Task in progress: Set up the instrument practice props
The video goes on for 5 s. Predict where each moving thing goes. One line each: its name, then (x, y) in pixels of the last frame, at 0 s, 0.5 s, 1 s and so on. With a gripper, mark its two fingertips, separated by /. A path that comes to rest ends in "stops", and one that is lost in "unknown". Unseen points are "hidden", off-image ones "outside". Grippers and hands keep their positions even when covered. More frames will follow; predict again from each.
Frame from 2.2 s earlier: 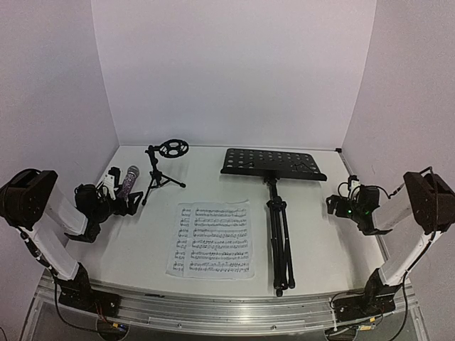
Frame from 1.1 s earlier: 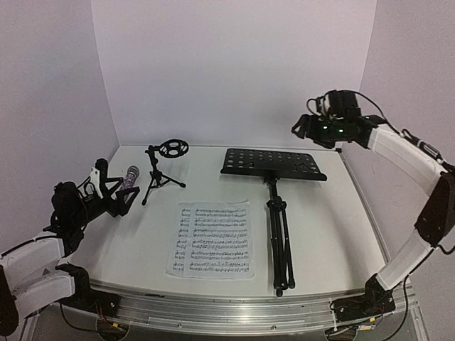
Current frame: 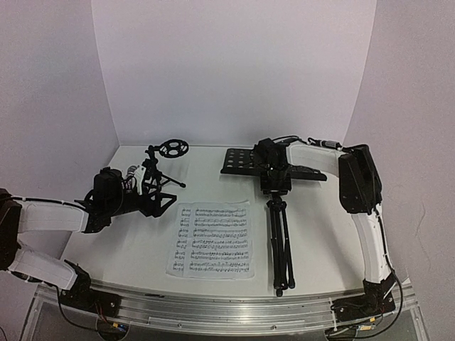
black music stand: (274, 199) (273, 197) (274, 167) (274, 107) (264, 91) (261, 80) (266, 80) (270, 82) (270, 83) (262, 82) (260, 83)
robot's left gripper: (160, 188)/(175, 197) (160, 188)/(174, 196) (162, 175)/(176, 186) (194, 156)/(205, 167) (243, 158)/(253, 169) (256, 145)/(260, 148) (257, 147)/(258, 148) (257, 148)/(258, 149) (253, 148)/(254, 150) (249, 146)/(250, 148) (249, 146)/(250, 147)
robot's right gripper: (268, 195)/(277, 194) (271, 194)/(274, 194) (273, 178)/(276, 179) (271, 122)/(275, 122) (260, 107)/(264, 108) (259, 92)/(262, 92) (262, 97)/(265, 97) (264, 101)/(269, 101) (248, 122)/(270, 114) (257, 135)/(275, 126) (255, 172)/(268, 165)

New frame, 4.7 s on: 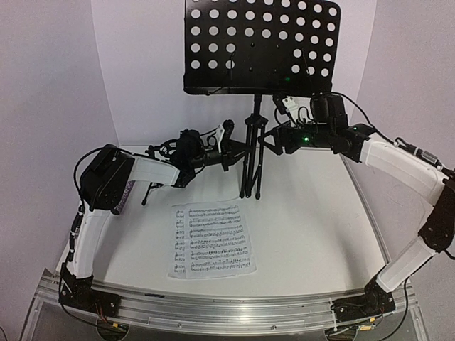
black music stand: (259, 82) (261, 84) (260, 82) (270, 83) (272, 85) (270, 86) (278, 87) (290, 90) (292, 92) (297, 96) (304, 98)
robot's left gripper: (249, 146)/(250, 147) (249, 146)/(250, 147) (249, 145)/(249, 146) (251, 141)/(252, 142) (256, 149)/(256, 150) (255, 152)/(255, 154) (260, 154)/(260, 156) (267, 161)/(268, 162) (269, 166)/(269, 168) (271, 169)/(272, 171) (276, 173)/(276, 175)
robot's right gripper: (260, 140)/(274, 132) (256, 167)/(269, 161) (255, 151)/(259, 149) (266, 149)/(267, 149) (276, 158)/(277, 157) (280, 162)/(281, 161) (286, 165)/(287, 164) (298, 171)/(298, 170) (301, 175)/(301, 174) (305, 178)/(306, 177) (308, 184)/(308, 183)

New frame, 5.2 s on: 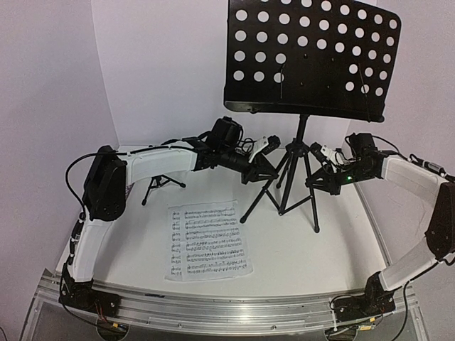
black music stand: (306, 98) (316, 96) (314, 95) (313, 95) (311, 94) (301, 90) (301, 90) (299, 90) (301, 93) stops
robot's left gripper: (276, 173)/(277, 175) (264, 177)/(266, 187) (264, 201)/(266, 212) (270, 206)/(270, 207) (268, 206)/(269, 207) (263, 202)/(263, 203) (263, 202)/(263, 203) (256, 202)/(257, 204) (253, 208)/(253, 209) (251, 212)/(251, 214) (250, 212)/(251, 214)
robot's right gripper: (308, 183)/(308, 182) (314, 179)/(315, 178) (312, 178)/(313, 177) (311, 178)/(312, 177) (313, 210)/(320, 201) (308, 211)/(314, 205) (302, 198)/(306, 194) (309, 200)/(310, 198) (314, 208)/(315, 206) (317, 212)/(318, 210) (321, 213)/(327, 206)

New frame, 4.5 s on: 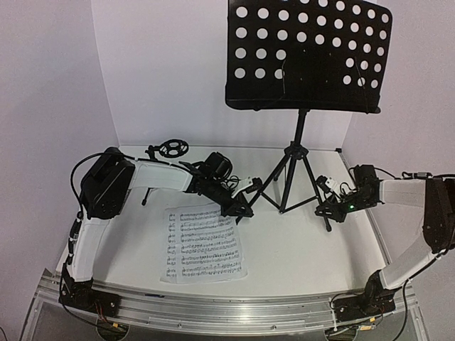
robot's right gripper: (317, 212)/(318, 210) (321, 213)/(327, 206) (316, 183)/(325, 166) (295, 166)/(302, 152) (290, 160)/(295, 150) (292, 155)/(296, 149) (289, 155)/(293, 151) (292, 151)/(296, 151) (296, 149)/(296, 149) (294, 166)/(316, 166) (296, 178)/(303, 155)

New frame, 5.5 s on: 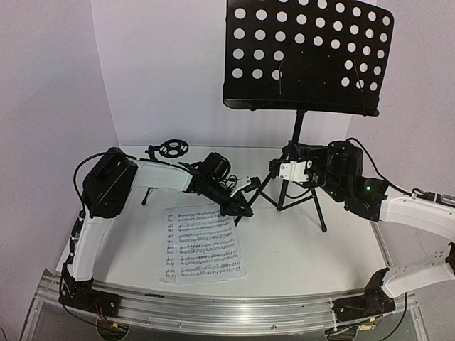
robot's right gripper: (296, 158)/(297, 146) (298, 157)/(299, 147) (297, 156)/(298, 147) (294, 156)/(295, 149) (293, 155)/(296, 149) (293, 152)/(299, 151) (296, 150)/(299, 154) (298, 152)/(298, 157) (305, 159)/(312, 175) (301, 173)/(315, 157) (295, 165)/(297, 150)

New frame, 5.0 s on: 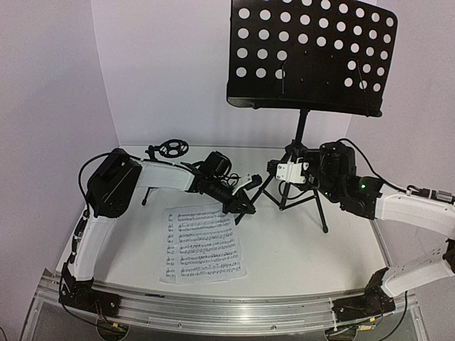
robot's right gripper: (294, 164)/(296, 149) (295, 156)/(296, 149) (295, 155)/(296, 149) (295, 152)/(301, 150) (299, 154)/(302, 157) (300, 154)/(299, 158) (303, 170)/(301, 182) (300, 153)/(316, 144) (296, 171)/(297, 158) (294, 163)/(294, 150) (298, 156)/(298, 146)

